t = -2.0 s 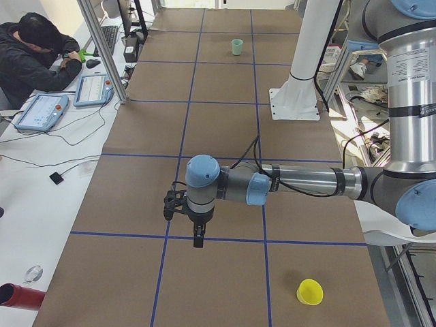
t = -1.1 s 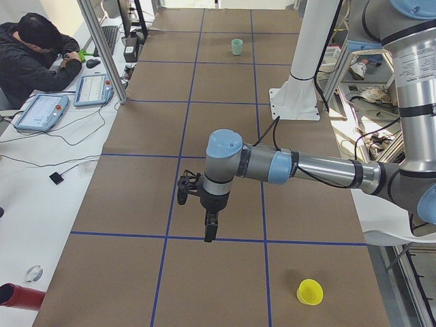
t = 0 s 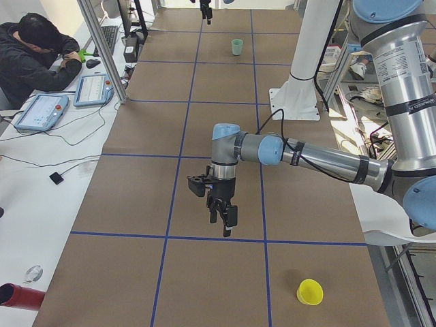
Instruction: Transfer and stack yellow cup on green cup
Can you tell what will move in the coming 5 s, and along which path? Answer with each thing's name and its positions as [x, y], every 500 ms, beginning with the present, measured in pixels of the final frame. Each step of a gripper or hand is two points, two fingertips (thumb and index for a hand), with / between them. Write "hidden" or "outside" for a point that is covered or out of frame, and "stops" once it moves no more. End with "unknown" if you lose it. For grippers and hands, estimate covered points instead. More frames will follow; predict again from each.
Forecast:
yellow cup: [310, 292] [310, 292] [310, 292] [310, 292] [310, 292] [310, 292] [310, 293] [310, 295] [310, 296] [309, 298] [313, 304]
robot's left gripper: [226, 237]/[214, 224] [247, 248]/[228, 240] [270, 243]/[247, 241] [294, 244]/[268, 247] [305, 251]/[280, 256] [307, 262]/[284, 269] [309, 275]/[286, 282] [315, 287]/[291, 294] [317, 290]/[293, 297] [319, 294]/[295, 302] [320, 302]/[296, 310]

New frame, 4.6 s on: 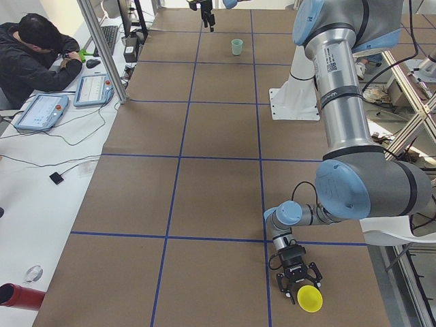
yellow cup: [309, 298] [314, 305] [318, 312] [296, 305] [246, 281] [196, 257] [159, 213] [158, 169] [180, 132] [203, 95] [215, 76]
robot's left gripper: [319, 297]/[295, 304] [320, 303]/[297, 310] [325, 314]/[306, 320] [330, 326]/outside [261, 299]/[242, 297] [200, 269]/[185, 261] [159, 224]/[150, 212] [145, 164]/[144, 152] [169, 124]/[174, 113] [203, 91]/[211, 82] [214, 81]/[222, 73]
robot's right gripper: [212, 34]/[207, 30] [212, 34]/[206, 31] [211, 34]/[206, 31] [209, 34]/[204, 30] [207, 34]/[202, 31] [206, 35]/[202, 31] [206, 35]/[201, 31] [206, 35]/[201, 31] [206, 35]/[202, 31] [207, 35]/[203, 32] [210, 47]/[208, 44]

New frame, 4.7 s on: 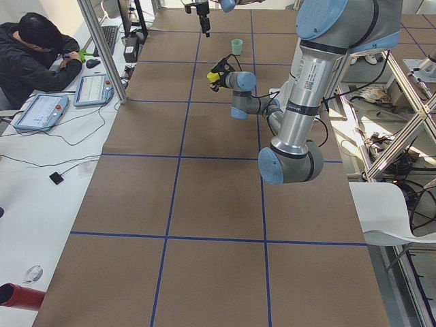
robot's right gripper: [208, 40]/[205, 36] [211, 54]/[209, 51] [212, 64]/[210, 63] [213, 66]/[212, 65] [214, 71]/[213, 69] [215, 73]/[214, 71] [216, 74]/[215, 72] [217, 75]/[216, 73] stops

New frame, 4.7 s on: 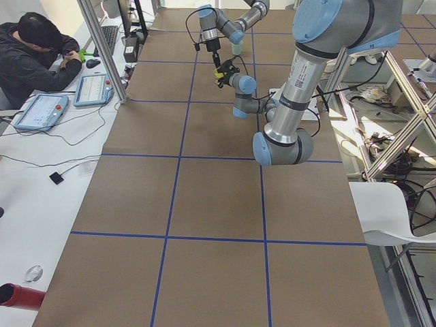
yellow cup: [220, 74] [220, 74] [220, 73] [217, 72] [212, 69] [207, 66] [199, 60] [200, 47] [211, 43] [222, 39] [232, 36]
hand on the left: [65, 61]/[69, 59] outside outside outside outside outside outside outside outside outside [60, 67]/[63, 72]
hand on the right: [67, 56]/[70, 52] [66, 55]/[69, 52] [65, 55]/[68, 52] [64, 55]/[67, 52] [64, 55]/[67, 52] [65, 55]/[67, 52] [65, 55]/[68, 51] [66, 56]/[69, 52] [52, 49]/[53, 45] [38, 42]/[37, 37] [25, 36]/[21, 29]
robot's left gripper: [218, 79]/[226, 71] [217, 79]/[226, 71] [217, 78]/[226, 71] [217, 78]/[227, 69] [216, 78]/[228, 68] [216, 79]/[227, 68] [209, 91]/[220, 81] [192, 103]/[202, 92] [175, 120]/[184, 107] [170, 134]/[179, 121] [169, 137]/[178, 123]
robot's right gripper: [219, 76]/[219, 75] [219, 75]/[219, 74] [220, 75]/[219, 74] [220, 74]/[219, 74] [219, 74]/[219, 74] [209, 68]/[209, 68] [197, 58]/[197, 58] [199, 46]/[199, 46] [211, 36]/[211, 35] [227, 32]/[227, 31] [232, 35]/[232, 35]

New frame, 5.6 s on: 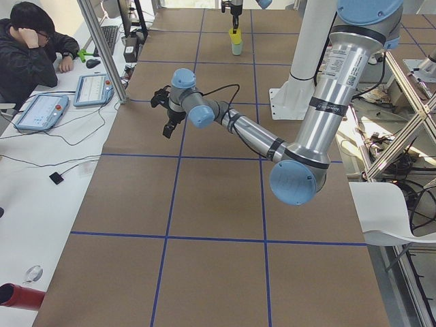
hand on the right: [23, 36]/[19, 29] [23, 35]/[20, 29] [23, 35]/[20, 28] [23, 35]/[19, 28] [26, 36]/[22, 29] [55, 44]/[57, 39] [64, 50]/[68, 46] [65, 54]/[68, 50] stops
robot's left gripper: [168, 137]/[178, 124] [168, 137]/[178, 124] [168, 138]/[178, 124] [168, 138]/[178, 125] [166, 139]/[176, 126] [148, 156]/[162, 143] [150, 201]/[165, 184] [173, 232]/[186, 211] [176, 232]/[188, 211] stops
robot's right gripper: [234, 36]/[234, 36] [235, 36]/[235, 36] [235, 36]/[234, 36] [234, 37]/[234, 36] [234, 37]/[233, 32] [231, 30]/[229, 23] [224, 18]/[222, 12] [221, 10]/[221, 5] [223, 10]/[223, 6] stops

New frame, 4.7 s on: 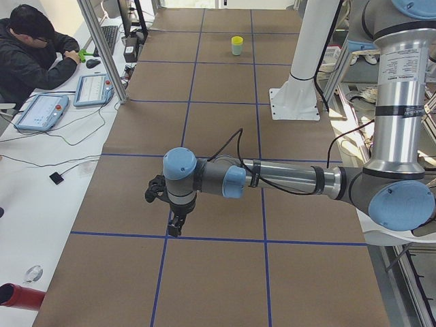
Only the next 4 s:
robot's right gripper: [226, 9]/[226, 5] [224, 10]/[225, 6] [225, 11]/[225, 6] [225, 10]/[226, 5] [220, 9]/[220, 3] [215, 9]/[215, 3] stops

